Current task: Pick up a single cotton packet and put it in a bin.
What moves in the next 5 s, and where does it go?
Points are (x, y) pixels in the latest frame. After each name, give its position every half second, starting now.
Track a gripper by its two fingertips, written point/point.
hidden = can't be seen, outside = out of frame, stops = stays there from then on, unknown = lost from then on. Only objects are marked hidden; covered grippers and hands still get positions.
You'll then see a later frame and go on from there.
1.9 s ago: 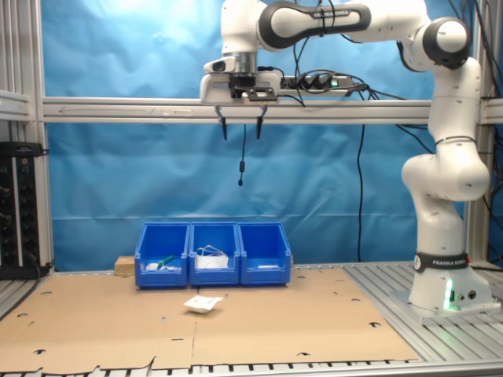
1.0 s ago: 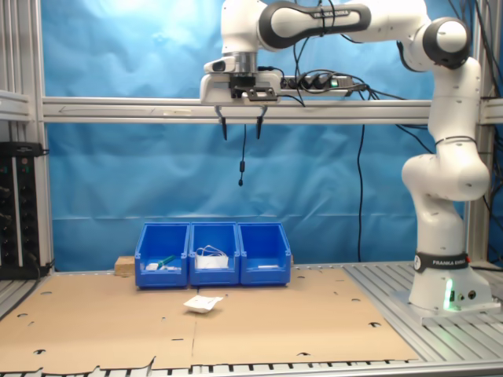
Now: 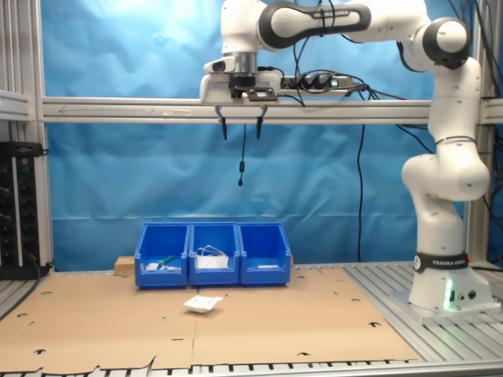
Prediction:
gripper: (226, 141)/(257, 139) (226, 141)/(257, 139) (226, 141)/(257, 139) (225, 143)/(256, 142) (210, 175)/(241, 172) (197, 220)/(227, 213) (187, 243)/(218, 237) (183, 259)/(213, 253) (181, 273)/(211, 267) (183, 285)/(214, 279) (189, 292)/(219, 286)

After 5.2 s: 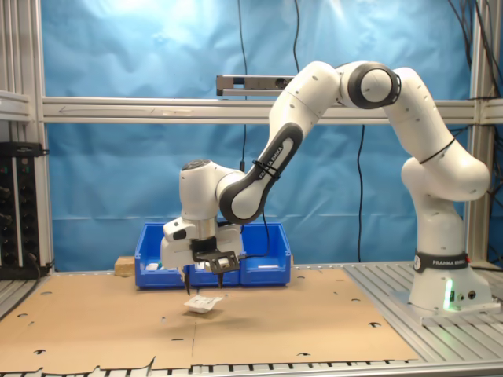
gripper: (190, 294)/(220, 287) (188, 295)/(218, 289) (191, 303)/(220, 297) (189, 307)/(219, 301) (188, 309)/(217, 303) stops

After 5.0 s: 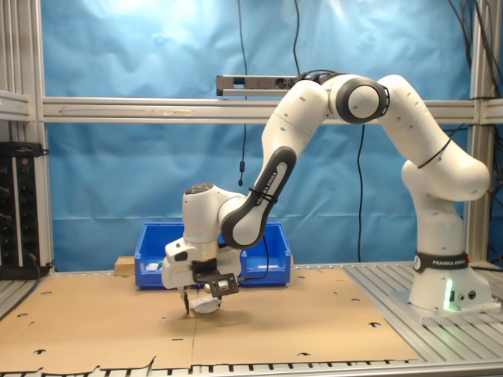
white cotton packet: (206, 305) (206, 305) (206, 305) (206, 305) (204, 305) (203, 304) (202, 303) (203, 300) (205, 287) (213, 247) (237, 227)
gripper: (189, 312)/(218, 306) (189, 312)/(218, 306) (189, 312)/(218, 306) (189, 312)/(218, 306) (189, 312)/(218, 306) (199, 310)/(207, 309) (201, 310)/(206, 309) (201, 310)/(206, 309) (203, 297)/(208, 296) (210, 252)/(215, 251) (239, 235)/(244, 234)

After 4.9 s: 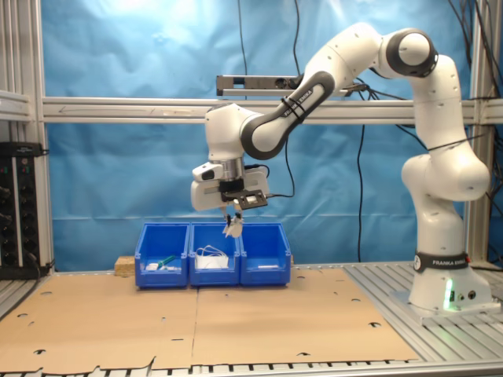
white cotton packet: (233, 228) (251, 226) (259, 222) (259, 223) (257, 225) (255, 225) (255, 225) (257, 224) (260, 239) (262, 255) (263, 261)
gripper: (233, 235)/(238, 234) (255, 234)/(260, 232) (260, 228)/(264, 227) (260, 227)/(264, 226) (258, 230)/(262, 229) (256, 229)/(260, 228) (256, 229)/(260, 228) (257, 229)/(261, 228) (257, 229)/(261, 228) (252, 230)/(266, 226) (247, 231)/(271, 225)

